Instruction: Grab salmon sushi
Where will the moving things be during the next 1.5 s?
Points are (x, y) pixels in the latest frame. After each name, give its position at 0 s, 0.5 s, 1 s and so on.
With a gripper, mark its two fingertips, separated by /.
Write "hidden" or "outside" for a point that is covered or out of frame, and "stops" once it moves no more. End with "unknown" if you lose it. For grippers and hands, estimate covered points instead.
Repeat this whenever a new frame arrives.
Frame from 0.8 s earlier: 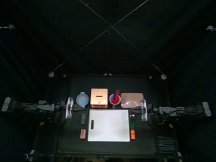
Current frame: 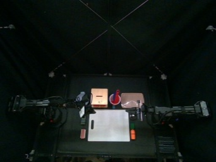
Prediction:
left gripper: (93, 114)/(96, 112) (86, 119)/(91, 114) (81, 128)/(85, 126) (80, 135)/(88, 135)

